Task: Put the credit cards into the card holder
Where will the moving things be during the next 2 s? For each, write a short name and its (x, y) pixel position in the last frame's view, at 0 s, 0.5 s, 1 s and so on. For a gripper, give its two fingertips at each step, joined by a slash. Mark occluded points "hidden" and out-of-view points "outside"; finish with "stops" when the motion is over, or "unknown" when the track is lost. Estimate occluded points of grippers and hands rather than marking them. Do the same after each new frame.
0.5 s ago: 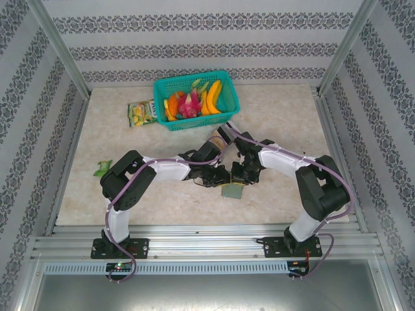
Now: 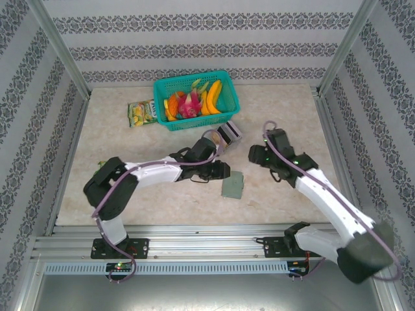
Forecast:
robot's left gripper: (224, 175)/(230, 174) (139, 148)/(162, 144) (105, 160)/(128, 153) (117, 153)/(140, 152) (121, 146)/(143, 146)
robot's right gripper: (254, 153)/(267, 156) (273, 150)/(294, 151) (270, 146)/(289, 146) (272, 139)/(294, 141) (272, 140)/(295, 142)

